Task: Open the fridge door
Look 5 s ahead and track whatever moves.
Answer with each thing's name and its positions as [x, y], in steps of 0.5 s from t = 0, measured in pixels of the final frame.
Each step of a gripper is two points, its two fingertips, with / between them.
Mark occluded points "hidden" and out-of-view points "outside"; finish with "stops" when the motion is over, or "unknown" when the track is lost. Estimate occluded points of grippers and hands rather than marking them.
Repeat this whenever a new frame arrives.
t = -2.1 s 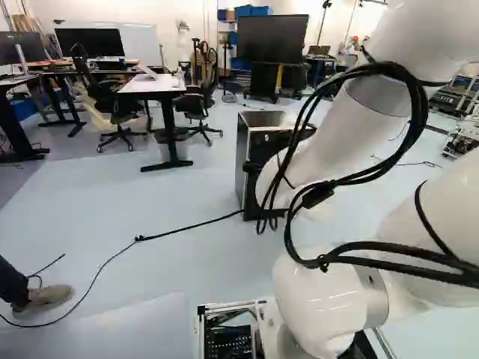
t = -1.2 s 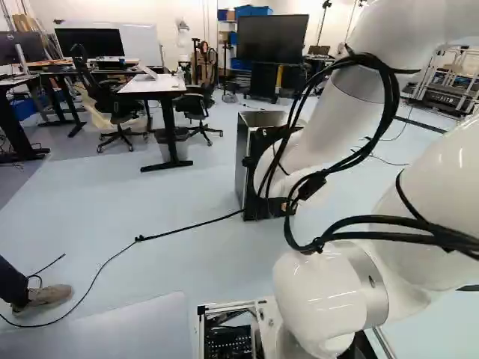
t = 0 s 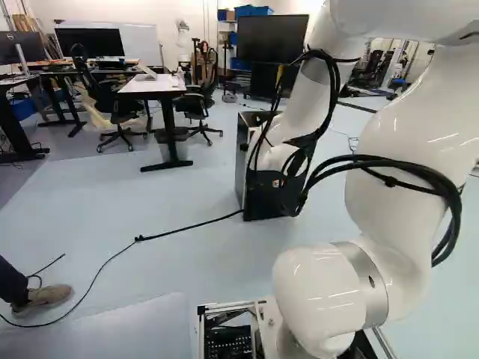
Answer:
robot gripper: [242, 146]/[270, 148] [236, 141]/[263, 144] [231, 140]/[257, 142] [229, 138]/[254, 141] [231, 138]/[255, 142] [235, 139]/[258, 145] [240, 139]/[260, 148] [245, 139]/[263, 150] [248, 139]/[264, 150] [251, 138]/[266, 150] [252, 138]/[267, 150]

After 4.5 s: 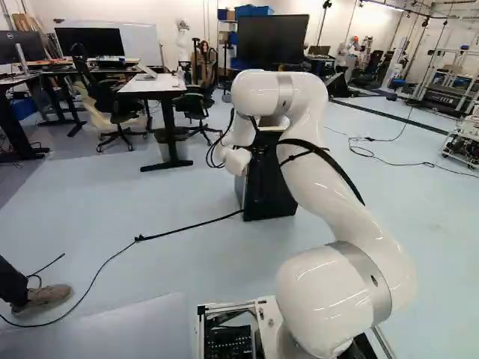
black mini fridge door: [276, 174] [276, 174] [276, 174] [277, 176] [279, 178] [281, 181] [283, 184] [287, 188] [290, 191] stops
robot gripper: [251, 138]/[266, 150] [252, 138]/[267, 150] [253, 138]/[268, 149] [258, 140]/[273, 151] [264, 143]/[279, 153] [269, 145]/[285, 156] [277, 150]/[294, 161] [285, 158]/[303, 169] [292, 163]/[310, 175] stops

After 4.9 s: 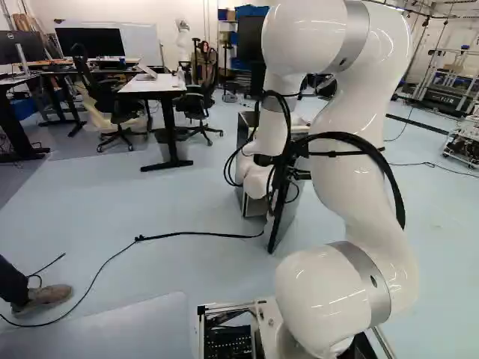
black mini fridge door: [291, 192] [296, 193] [300, 194] [307, 195] [316, 196] [323, 194] [328, 193] [333, 191] stops
black cable with strap: [141, 240] [142, 241] [144, 242] [149, 244] [157, 249] [163, 253] [168, 257] [173, 262] [176, 265] stops
robot gripper: [295, 165]/[312, 176] [299, 161]/[316, 171] [303, 158]/[321, 167] [309, 154]/[327, 163] [318, 152]/[337, 161] [328, 150]/[347, 159] [337, 149]/[356, 158] [347, 148]/[366, 157] [351, 148]/[370, 156] [345, 148]/[364, 156] [338, 147]/[357, 155]

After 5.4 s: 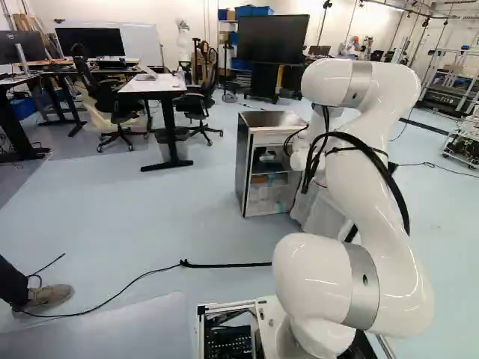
robot gripper: [335, 145]/[353, 153] [339, 143]/[358, 151] [344, 142]/[363, 150] [345, 143]/[364, 152] [346, 145]/[364, 153] [339, 145]/[359, 153] [330, 144]/[351, 152] [323, 143]/[346, 151] [315, 143]/[340, 150] [304, 142]/[330, 149] [289, 143]/[317, 149]

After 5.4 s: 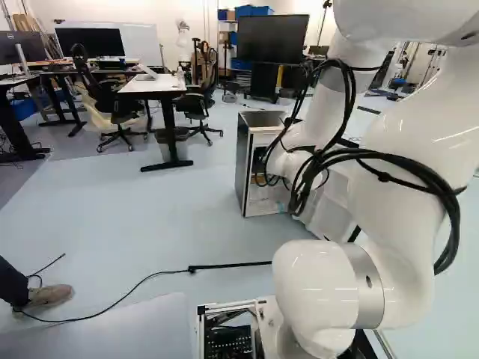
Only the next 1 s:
robot gripper: [278, 144]/[308, 149] [264, 151]/[295, 155] [252, 160]/[286, 163]

